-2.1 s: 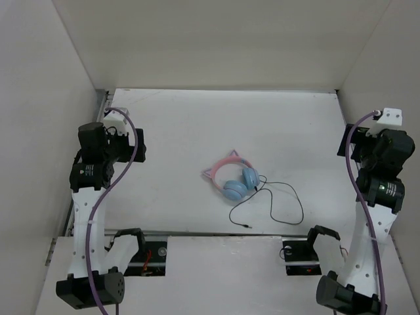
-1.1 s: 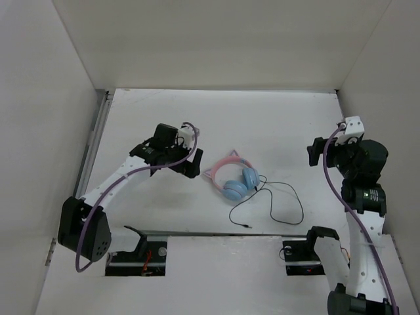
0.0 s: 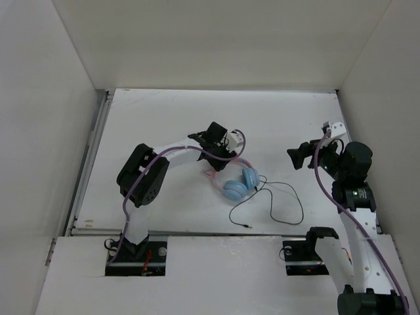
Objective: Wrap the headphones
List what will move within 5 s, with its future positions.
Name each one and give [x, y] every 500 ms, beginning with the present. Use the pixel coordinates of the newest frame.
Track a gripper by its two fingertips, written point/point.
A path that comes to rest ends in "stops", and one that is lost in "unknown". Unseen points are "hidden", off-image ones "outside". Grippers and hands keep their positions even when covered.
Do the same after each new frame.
pink and blue cat-ear headphones with black cable: [233, 178] [231, 166] [230, 152] [228, 138] [210, 114] [195, 103] [180, 94] [177, 91] [182, 88] [183, 82] [183, 75]
robot's left gripper: [218, 161]/[223, 167] [223, 163]/[224, 166] [224, 163]/[225, 164] [213, 122]/[214, 123] [187, 106]/[189, 107] [165, 92]/[167, 92] [156, 89]/[158, 89] [152, 91]/[154, 91] [156, 87]/[158, 87] [160, 82]/[162, 82] [162, 78]/[163, 77]
robot's right gripper: [288, 149]/[309, 141] [289, 147]/[311, 139] [291, 147]/[313, 140] [283, 142]/[304, 133] [244, 127]/[262, 111] [228, 93]/[247, 75] [222, 91]/[240, 71] [218, 99]/[234, 76] [211, 107]/[227, 86] [215, 112]/[231, 92] [214, 108]/[226, 94]

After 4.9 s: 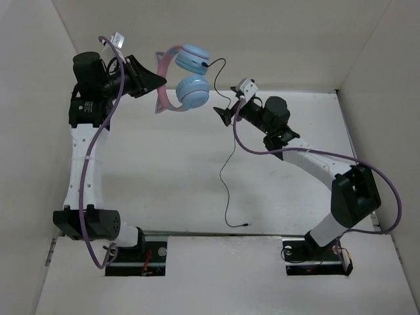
pink and blue cat-ear headphones with black cable: [184, 77] [177, 66] [176, 62] [166, 57] [181, 83] [205, 104] [213, 125] [223, 138] [230, 144] [234, 131] [233, 111]
robot's left gripper: [163, 80]/[165, 79] [159, 70]/[160, 69] [162, 70]/[163, 69] [148, 73]/[149, 71] [151, 91]/[154, 90] [181, 99]/[183, 99] [187, 112]/[190, 113] [204, 122]/[206, 124] [212, 129]/[214, 130] [218, 113]/[220, 114] [208, 104]/[210, 104]
robot's right gripper: [214, 107]/[230, 88] [211, 114]/[218, 104] [212, 119]/[212, 119] [237, 111]/[237, 111] [260, 64]/[260, 64] [227, 66]/[227, 66] [253, 50]/[253, 50] [266, 42]/[266, 42] [262, 44]/[262, 44] [270, 49]/[270, 49] [271, 54]/[271, 54]

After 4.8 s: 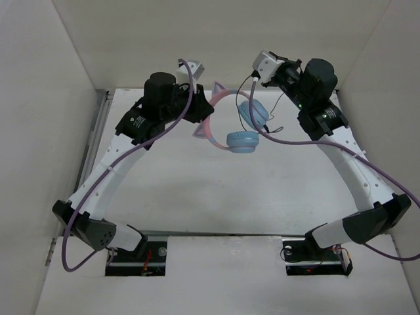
pink and blue cat-ear headphones with black cable: [234, 120] [232, 97] [230, 73] [227, 54] [220, 39] [205, 27] [185, 18] [168, 13] [165, 26] [180, 47] [193, 84]
robot's left gripper: [211, 108]/[213, 108] [211, 91]/[213, 91] [204, 73]/[206, 72] [202, 46]/[204, 46] [196, 39]/[198, 38] [175, 27]/[177, 26] [159, 22]/[161, 21] [137, 19]/[139, 18] [129, 29]/[131, 28] [148, 47]/[151, 47] [169, 82]/[172, 82]
robot's right gripper: [269, 52]/[269, 52] [268, 62]/[268, 62] [257, 63]/[257, 63] [240, 71]/[240, 70] [213, 83]/[214, 82] [194, 102]/[195, 101] [168, 129]/[169, 127] [159, 151]/[159, 151] [165, 147]/[165, 147] [180, 123]/[180, 123] [201, 101]/[201, 101]

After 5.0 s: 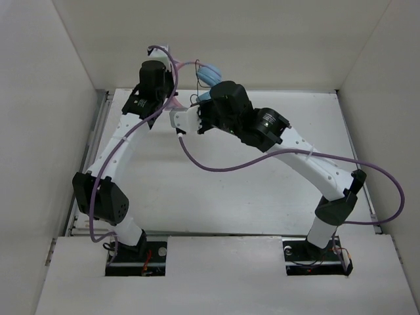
pink and blue cat-ear headphones with black cable: [194, 85] [204, 100] [209, 106] [215, 111] [218, 115] [219, 113] [222, 106] [224, 96] [223, 83] [216, 70] [209, 61]
robot's left gripper: [169, 82]/[172, 82] [177, 94]/[180, 94] [185, 100]/[188, 100] [191, 106]/[193, 106] [192, 107]/[194, 108] [193, 105]/[195, 105] [195, 96]/[197, 96] [195, 88]/[198, 89] [195, 78]/[198, 78] [183, 62]/[186, 62] [173, 54]/[176, 54]
robot's right gripper: [201, 101]/[201, 101] [217, 74]/[217, 74] [226, 69]/[226, 69] [230, 68]/[230, 67] [238, 67]/[238, 66] [233, 77]/[233, 76] [233, 78]/[234, 76] [224, 85]/[225, 83] [214, 91]/[215, 90] [208, 98]/[208, 97] [206, 105]/[206, 104]

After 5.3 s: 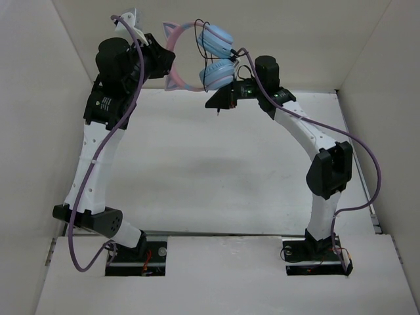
pink and blue cat-ear headphones with black cable: [204, 57] [202, 54] [201, 58] [196, 56] [192, 55] [187, 53] [183, 53] [182, 53] [181, 58] [182, 66] [189, 81]
robot's left gripper: [170, 53]/[172, 53] [169, 53]/[172, 53] [170, 58]/[173, 58] [166, 57]/[168, 57] [160, 56]/[162, 56] [156, 56]/[159, 55] [152, 55]/[154, 54] [150, 55]/[152, 54] [153, 62]/[155, 61] [155, 74]/[157, 73] [158, 84]/[160, 83]
robot's right gripper: [205, 106]/[205, 105] [203, 107]/[204, 105] [203, 107]/[204, 105] [203, 107]/[204, 105] [204, 108]/[205, 105] [204, 108]/[205, 106] [204, 108]/[205, 106] [204, 107]/[205, 106] [201, 116]/[201, 116] [209, 108]/[209, 108] [210, 111]/[210, 111]

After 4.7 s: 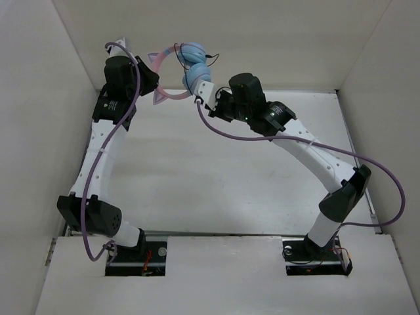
pink and blue cat-ear headphones with black cable: [184, 72] [193, 88] [198, 107] [203, 120] [209, 129] [212, 132] [217, 139] [219, 143] [221, 145] stops
robot's left gripper: [154, 76]/[156, 75] [163, 89]/[166, 88] [173, 110]/[176, 110] [178, 117]/[180, 117] [187, 123]/[189, 123] [191, 125]/[194, 125] [197, 129]/[199, 129] [197, 132]/[199, 133] [199, 133]/[202, 134] stops
robot's right gripper: [212, 106]/[212, 106] [209, 117]/[209, 117] [213, 120]/[213, 120] [213, 130]/[213, 130] [212, 138]/[212, 138] [218, 145]/[216, 143] [219, 148]/[217, 145] [220, 150]/[218, 146] [220, 149]/[217, 145] [221, 146]/[219, 142] [222, 146]/[219, 141]

